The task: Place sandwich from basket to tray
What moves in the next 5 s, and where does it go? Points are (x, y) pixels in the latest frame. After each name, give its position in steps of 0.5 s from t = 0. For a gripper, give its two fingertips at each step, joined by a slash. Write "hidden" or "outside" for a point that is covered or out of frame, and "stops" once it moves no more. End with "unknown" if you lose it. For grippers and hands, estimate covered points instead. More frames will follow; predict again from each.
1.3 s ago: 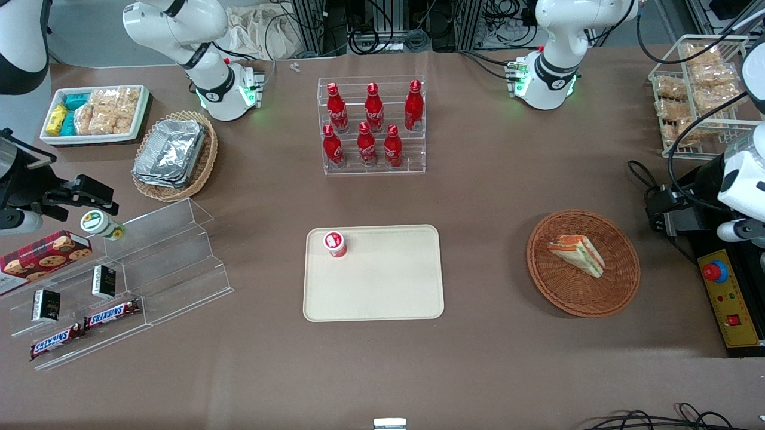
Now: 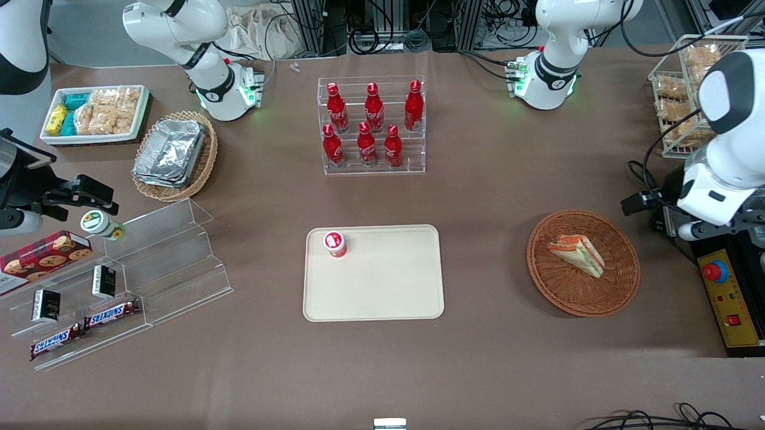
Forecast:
wrapped triangular sandwich: (578, 254) (578, 254) (578, 254) (578, 254) (578, 254) (578, 254) (579, 256) (580, 258) (587, 238) (564, 222) (499, 217)
gripper: (625, 214)/(664, 205) (609, 234)/(639, 216) (593, 258)/(613, 233) (586, 269)/(600, 242) (581, 273)/(592, 245) (570, 273)/(582, 246) (568, 268)/(580, 243) (573, 263)/(579, 250) (589, 249)/(593, 238) (562, 223)/(567, 216) (492, 216)/(499, 211)

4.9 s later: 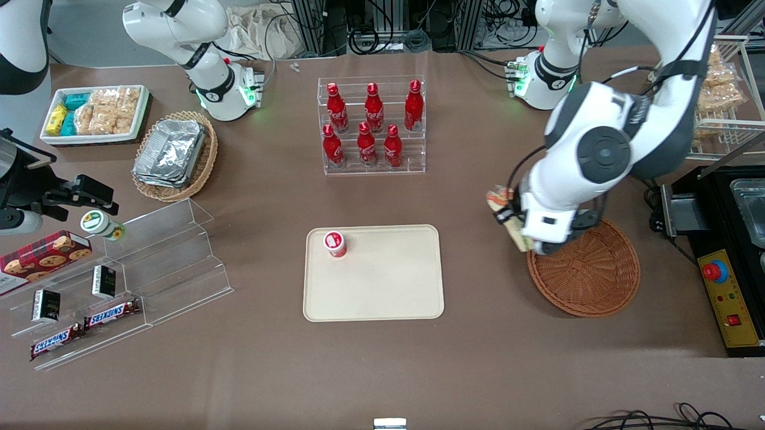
wrapped triangular sandwich: (512, 217) (470, 227) (436, 232) (427, 242) (424, 254) (424, 263) stops
gripper: (507, 216)/(514, 212) (463, 220)/(471, 217) (426, 221)/(434, 220) (416, 236)/(423, 235) (417, 245)/(424, 245) (420, 259)/(427, 259) (411, 260)/(435, 258) (429, 252)/(464, 247) (496, 231)/(537, 230) (563, 219)/(609, 220) (603, 219)/(651, 215)

